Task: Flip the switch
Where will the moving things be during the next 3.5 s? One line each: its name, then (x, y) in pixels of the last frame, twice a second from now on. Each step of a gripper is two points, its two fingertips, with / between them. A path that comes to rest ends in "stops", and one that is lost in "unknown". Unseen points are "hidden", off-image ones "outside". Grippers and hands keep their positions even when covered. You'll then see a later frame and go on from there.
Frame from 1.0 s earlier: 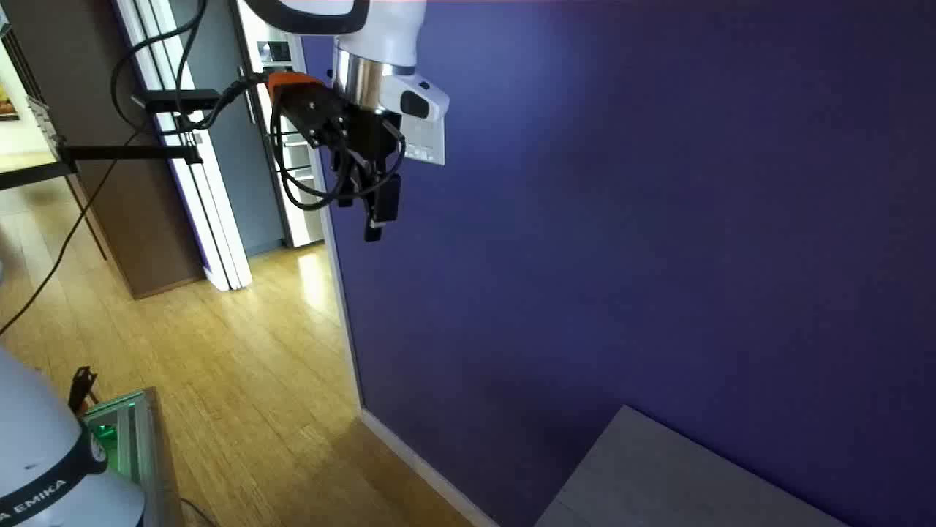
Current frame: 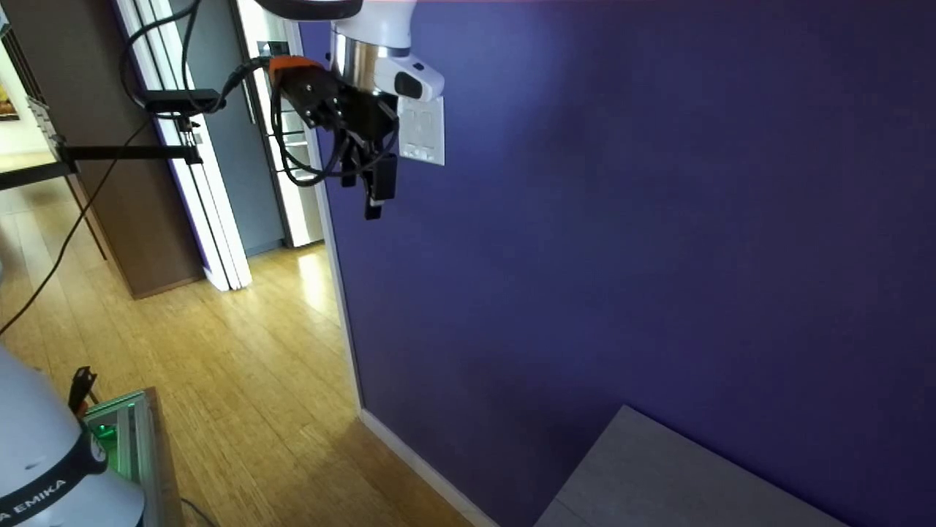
black robot gripper: (348, 184)/(373, 217) (380, 152)/(391, 175) (411, 122)/(408, 137) (427, 110)/(418, 123) (428, 116)/(420, 128) (410, 125)/(405, 139) (366, 115)/(380, 126) (333, 95)/(363, 100)

